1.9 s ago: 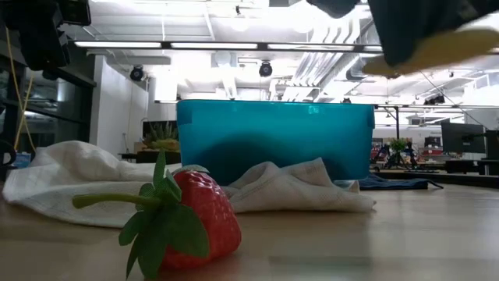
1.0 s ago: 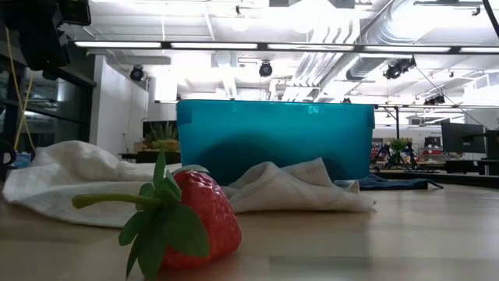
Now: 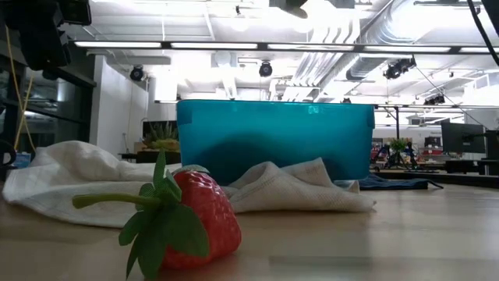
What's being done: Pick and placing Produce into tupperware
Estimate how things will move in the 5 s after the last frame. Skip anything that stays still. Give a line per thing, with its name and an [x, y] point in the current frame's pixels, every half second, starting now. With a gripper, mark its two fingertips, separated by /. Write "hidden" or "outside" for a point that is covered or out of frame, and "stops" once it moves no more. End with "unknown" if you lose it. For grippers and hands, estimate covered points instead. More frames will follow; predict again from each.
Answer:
robot's right gripper: [289, 10]/[290, 11] outside [280, 18]/[279, 20] [251, 73]/[250, 74] [269, 129]/[268, 129] [262, 130]/[260, 132] [263, 127]/[258, 131] [255, 50]/[253, 58] outside outside outside

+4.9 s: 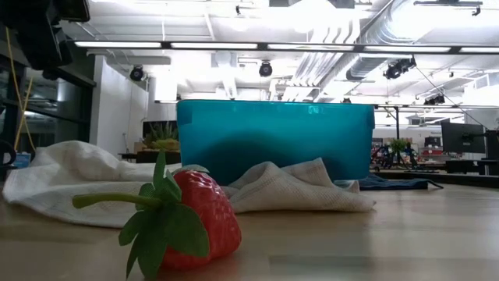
red toy strawberry: [179, 219] [179, 219] [179, 219] [179, 219] [179, 219] [179, 219] [179, 219] [180, 219] [188, 219] [217, 221] [225, 223]
robot's left gripper: [57, 60]/[55, 55] [57, 60]/[55, 55] [54, 58]/[52, 53] [51, 60]/[49, 55] [44, 64]/[42, 59] [44, 64]/[42, 59] [45, 64]/[43, 59] [44, 64]/[42, 59] stops
robot's right gripper: outside outside outside outside outside outside/[128, 37] outside/[102, 45] [95, 133]/[113, 148] [106, 201]/[121, 199] [89, 253]/[109, 237] [126, 257]/[131, 249]

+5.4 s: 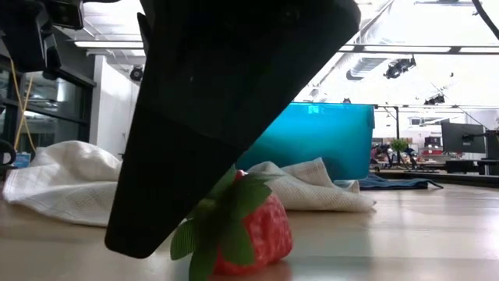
red toy strawberry: [232, 223] [220, 165] hidden hidden hidden hidden hidden hidden hidden hidden hidden
robot's right gripper: [134, 255]/[135, 254] [125, 224]/[125, 224] [175, 106]/[175, 106] [242, 5]/[242, 5] outside outside outside outside outside outside outside

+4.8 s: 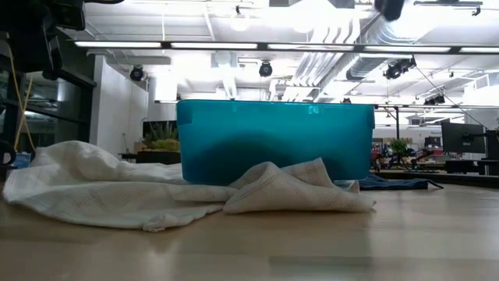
red toy strawberry: hidden [350, 2] [355, 16] [327, 34] [300, 52] [278, 68] [277, 71] [278, 75] hidden hidden hidden
robot's left gripper: [49, 69]/[47, 65] [54, 68]/[52, 64] [65, 65]/[66, 60] [65, 65]/[66, 61] [65, 65]/[66, 61] [101, 32]/[100, 26] [116, 16]/[113, 10] [124, 3]/outside [122, 2]/outside outside outside
robot's right gripper: outside outside [333, 1]/[333, 1] [305, 34]/[305, 34] [277, 59]/[277, 59] [257, 52]/[257, 52] [257, 56]/[256, 56] [258, 60]/[258, 60] [259, 61]/[259, 61] [266, 85]/[266, 87] [269, 72]/[268, 75]

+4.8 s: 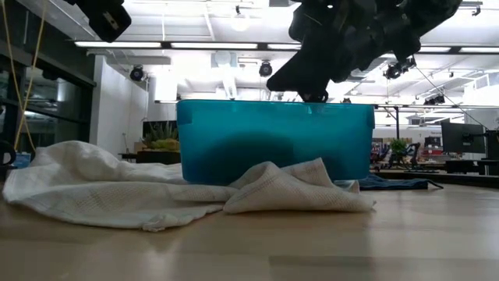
robot's right gripper: [266, 87]/[266, 87] outside outside outside outside [403, 29]/[403, 29] [413, 41]/[413, 41] [415, 32]/[415, 32] [431, 15]/[431, 15] [434, 40]/[434, 40] [428, 47]/[428, 47]

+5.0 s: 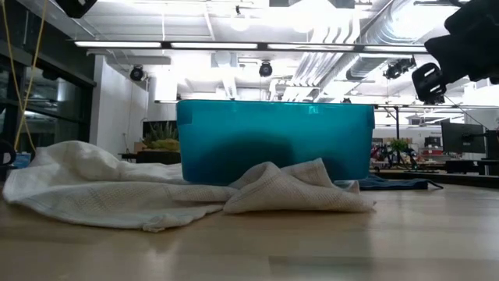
robot's left gripper: outside outside outside outside outside outside [109, 41]/[104, 38] [116, 50]/[112, 47] stops

